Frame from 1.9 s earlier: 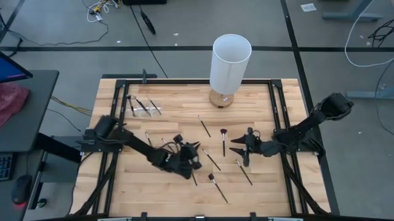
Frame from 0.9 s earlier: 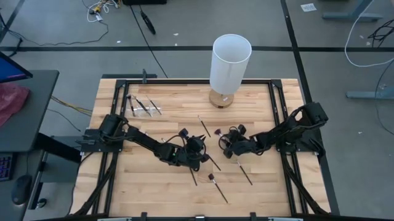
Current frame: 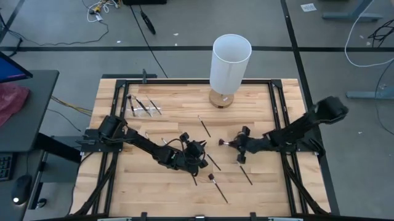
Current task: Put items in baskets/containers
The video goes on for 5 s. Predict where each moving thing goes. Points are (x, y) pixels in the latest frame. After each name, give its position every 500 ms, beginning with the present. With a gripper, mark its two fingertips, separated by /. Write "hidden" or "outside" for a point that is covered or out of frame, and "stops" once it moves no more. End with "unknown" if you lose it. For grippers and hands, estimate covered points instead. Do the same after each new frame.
fan makeup brush: (233, 145) (239, 155) (243, 161) (243, 162) (243, 163) (242, 163) (230, 163) (199, 146) (171, 124) (153, 104) (140, 103)
robot's left gripper: (205, 140)/(206, 141) (222, 158)/(222, 160) (230, 158)/(229, 169) (240, 165)/(240, 173) (240, 170)/(240, 171) (238, 170)/(238, 171) (233, 171)/(233, 172) (202, 146)/(202, 147) (159, 112)/(160, 113) (135, 86)/(135, 86) (127, 91)/(128, 91)
robot's right gripper: (228, 145)/(228, 144) (238, 163)/(238, 162) (237, 165)/(237, 165) (238, 167)/(237, 167) (237, 168)/(237, 167) (236, 166)/(236, 166) (236, 168)/(232, 163) stops

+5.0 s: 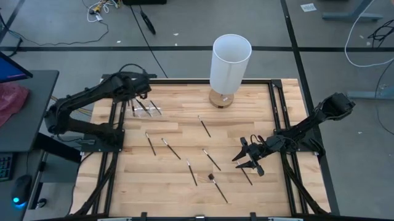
fan makeup brush: (140, 103) (132, 107) (134, 107) stops
robot's left gripper: (127, 91)/(128, 91) (127, 100)/(128, 100) (130, 102)/(131, 102) (127, 102)/(131, 102) (122, 99)/(129, 99) (154, 105)/(158, 107) (192, 140)/(194, 143) (198, 138)/(201, 141) (199, 137)/(202, 141) stops
robot's right gripper: (235, 167)/(232, 161) (235, 167)/(232, 160) (235, 167)/(232, 160) (235, 167)/(232, 160) (234, 165)/(231, 158) (235, 164)/(232, 158) (228, 162)/(227, 154) (241, 167)/(241, 160) (240, 167)/(241, 160) (240, 171)/(240, 164) (234, 177)/(234, 169)

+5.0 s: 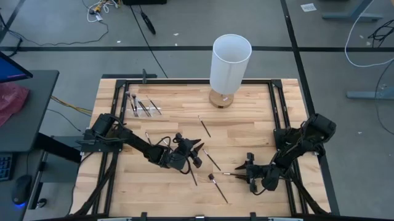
thin black makeup brush: (237, 175) (237, 175) (238, 173) (239, 172) (240, 165) (239, 167) (237, 172) (235, 177) (231, 173) (228, 170) (196, 149)
robot's left gripper: (201, 139)/(204, 143) (203, 143)/(205, 146) (203, 145)/(205, 148) (203, 146)/(205, 150) (203, 145)/(205, 149) (211, 162)/(212, 167) (223, 173)/(222, 181) (227, 175)/(225, 187) (226, 179)/(226, 182) (225, 175)/(225, 176) (198, 142)/(198, 142)
robot's right gripper: (234, 177)/(234, 169) (232, 171)/(233, 167) (230, 169)/(231, 167) (231, 170)/(231, 169) (231, 162)/(231, 162) (229, 174)/(229, 174) (227, 179)/(227, 179) (227, 180)/(227, 180) (227, 180)/(227, 180) (227, 172)/(226, 169) (234, 163)/(235, 156)

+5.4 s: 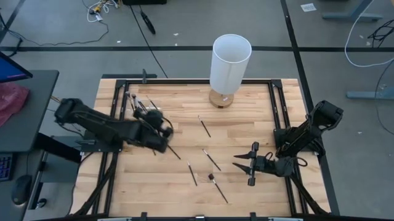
thin black makeup brush: (165, 130) hidden (148, 112) (152, 111) (155, 108) (153, 107) stops
robot's left gripper: (162, 112)/(163, 112) (145, 100)/(145, 101) (151, 102)/(151, 102) (150, 100)/(150, 100) (144, 99)/(148, 100) (147, 95)/(152, 96) (171, 116)/(173, 119) (173, 148)/(174, 149) (153, 154)/(153, 154) (146, 140)/(153, 143) (147, 137)/(155, 139)
robot's right gripper: (232, 163)/(233, 156) (229, 162)/(229, 156) (228, 162)/(228, 156) (228, 162)/(228, 156) (228, 162)/(228, 156) (228, 162)/(228, 156) (226, 159)/(227, 154) stops

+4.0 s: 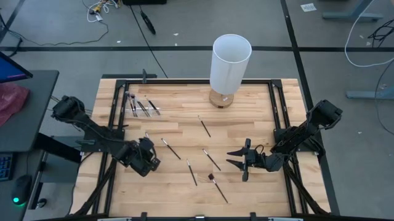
thin black makeup brush: (151, 144) (151, 143) (151, 143) (151, 143) (151, 143) (151, 143) (151, 147) (152, 154) (153, 157) (154, 159) (155, 161)
robot's left gripper: (153, 154)/(153, 154) (146, 140)/(153, 143) (147, 137)/(155, 139) (147, 141)/(154, 142) (147, 141)/(153, 143) (149, 138)/(153, 139) (151, 142)/(151, 142) (154, 153)/(155, 153) (155, 155)/(157, 156) (156, 151)/(160, 156) (158, 152)/(162, 156)

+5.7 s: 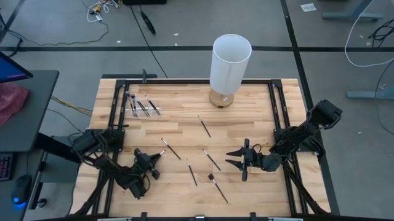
thin black makeup brush: (155, 160) (159, 163) (175, 164) (192, 165) (197, 169) (199, 170) (199, 170) (206, 166) (208, 165) stops
robot's left gripper: (160, 157)/(160, 157) (165, 159)/(165, 159) (178, 160)/(178, 161) (199, 163)/(199, 164) (206, 169)/(206, 169) (206, 169)/(206, 170) (206, 169)/(206, 171) (204, 157)/(205, 166) (210, 163)/(210, 170) (212, 165)/(212, 167) (200, 159)/(200, 160)
robot's right gripper: (225, 160)/(226, 154) (225, 159)/(226, 153) (223, 159)/(223, 154) (207, 170)/(207, 164) (208, 171)/(207, 165) (207, 176)/(207, 169) (207, 173)/(207, 172) (211, 165)/(211, 164) (209, 165)/(209, 165) (210, 165)/(210, 165) (218, 161)/(219, 155)

